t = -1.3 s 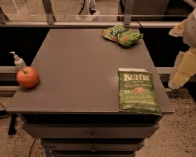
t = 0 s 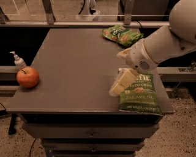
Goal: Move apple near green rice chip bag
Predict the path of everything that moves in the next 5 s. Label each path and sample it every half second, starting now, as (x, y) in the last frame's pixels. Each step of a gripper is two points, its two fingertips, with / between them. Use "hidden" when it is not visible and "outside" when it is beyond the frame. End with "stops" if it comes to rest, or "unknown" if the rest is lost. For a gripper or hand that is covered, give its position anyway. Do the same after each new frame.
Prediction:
red apple: (28, 77) (28, 77) (28, 77) (28, 77) (28, 77) (28, 77) (28, 77) (27, 76) (32, 74) (54, 61) (70, 55)
robot gripper: (112, 93)/(118, 55) (94, 91)/(103, 54) (76, 89)/(89, 54) (59, 88)/(74, 54) (43, 90)/(60, 57) (32, 93)/(50, 59) (24, 89)/(38, 63) (19, 84)/(30, 66) (24, 82)/(35, 64) (47, 69)/(57, 52) (63, 63)/(72, 46)

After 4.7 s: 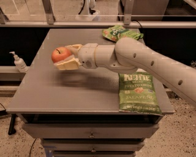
red apple: (62, 56) (74, 54) (86, 51) (110, 48) (125, 46) (133, 45) (135, 44) (136, 43) (136, 43) stops
robot gripper: (55, 65)/(64, 48) (67, 62)/(76, 45) (79, 59)/(88, 42) (103, 55)/(113, 40) (118, 53)/(129, 39) (126, 50)/(138, 38) (128, 49)/(139, 38) (129, 48)/(140, 38) (129, 48)/(140, 37) (128, 49)/(143, 37) (132, 51)/(150, 35)

